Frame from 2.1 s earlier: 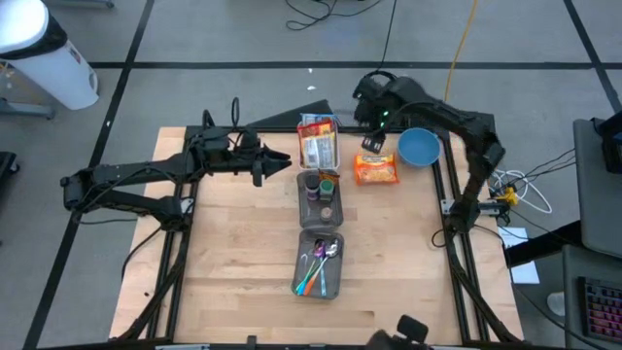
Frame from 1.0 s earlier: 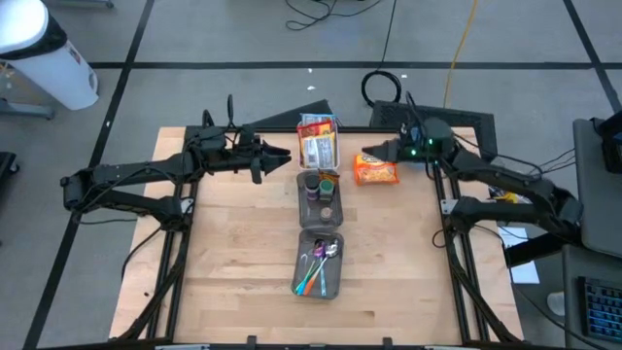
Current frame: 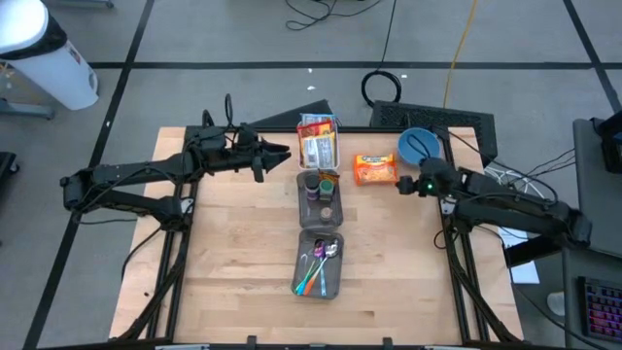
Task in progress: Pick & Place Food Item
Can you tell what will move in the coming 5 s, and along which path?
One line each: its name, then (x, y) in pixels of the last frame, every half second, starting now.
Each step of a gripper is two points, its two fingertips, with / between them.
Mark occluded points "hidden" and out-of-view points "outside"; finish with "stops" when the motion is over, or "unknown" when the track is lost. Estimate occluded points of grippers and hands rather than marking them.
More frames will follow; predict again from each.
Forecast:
orange ramen packet: (375, 169) (375, 169) (375, 169) (375, 169) (374, 169) (368, 168) (373, 170) (373, 182) (369, 199) (365, 216) (363, 220)
robot's left gripper: (290, 148)/(292, 154) (290, 148)/(292, 154) (290, 148)/(292, 154) (289, 143)/(291, 149) (289, 144)/(291, 149) (289, 144)/(291, 149) (288, 142)/(290, 148) (288, 138)/(290, 143) (319, 146)/(318, 155) (345, 153)/(342, 168) (358, 173)/(351, 186)
robot's right gripper: (395, 184)/(406, 185) (391, 181)/(401, 183) (394, 171)/(402, 176) (392, 174)/(398, 177) (391, 176)/(393, 176) (382, 175)/(382, 175) (376, 166)/(376, 166) (385, 161)/(385, 161) (373, 185)/(373, 185) (373, 206)/(373, 206) (375, 210)/(375, 210)

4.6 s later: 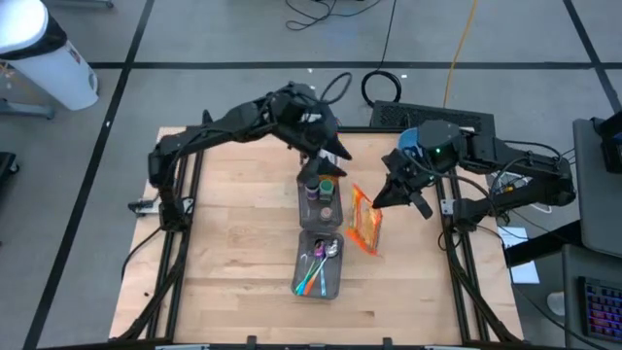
orange ramen packet: (364, 220) (363, 220) (361, 220) (358, 220) (357, 218) (357, 217) (357, 215) (358, 209) (361, 202) (357, 190) (332, 155)
robot's left gripper: (350, 158)/(345, 173) (358, 174)/(352, 186) (363, 184)/(356, 195) (361, 192)/(354, 201) (367, 182)/(360, 191) (365, 187)/(357, 197) (361, 188)/(354, 198) (359, 190)/(357, 192) (361, 188)/(361, 188) (355, 173)/(355, 173) (326, 138)/(326, 138)
robot's right gripper: (373, 207)/(373, 207) (375, 210)/(375, 210) (367, 213)/(367, 213) (365, 207)/(365, 207) (365, 208)/(365, 208) (364, 205)/(364, 205) (364, 201)/(364, 201) (364, 201)/(364, 201) (362, 197)/(362, 197) (363, 180)/(354, 172) (369, 143)/(372, 135)

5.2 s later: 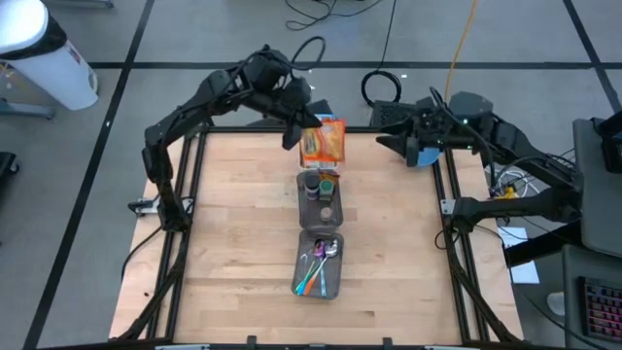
robot's left gripper: (322, 125)/(322, 125) (318, 121)/(318, 121) (320, 132)/(320, 132) (321, 142)/(321, 142) (319, 159)/(319, 159) (322, 155)/(323, 156) (312, 129)/(316, 135) (278, 91)/(282, 98) (241, 114)/(243, 120) (223, 136)/(224, 137) (220, 145)/(220, 146)
robot's right gripper: (376, 139)/(380, 131) (364, 158)/(367, 153) (367, 160)/(367, 156) (367, 160)/(367, 156) (367, 160)/(367, 156) (367, 160)/(367, 156) (367, 160)/(367, 156) (368, 155)/(370, 150) (395, 137)/(395, 136) (421, 136)/(421, 136) (416, 146)/(416, 146)

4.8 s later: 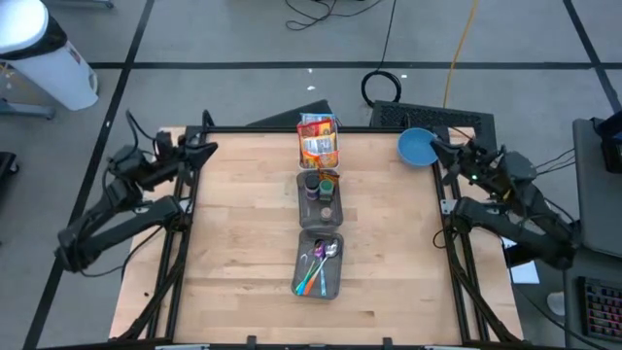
robot's left gripper: (220, 143)/(220, 144) (223, 148)/(223, 149) (232, 156)/(233, 157) (238, 172)/(239, 173) (231, 160)/(232, 161) (223, 156)/(225, 157) (226, 153)/(228, 153) (232, 159)/(233, 160) (236, 162)/(237, 163) stops
robot's right gripper: (430, 141)/(430, 141) (404, 152)/(404, 152) (396, 168)/(396, 168) (393, 178)/(393, 178) (395, 178)/(395, 178) (395, 177)/(395, 177) (395, 176)/(395, 176) (399, 168)/(399, 168) (395, 173)/(395, 173) stops

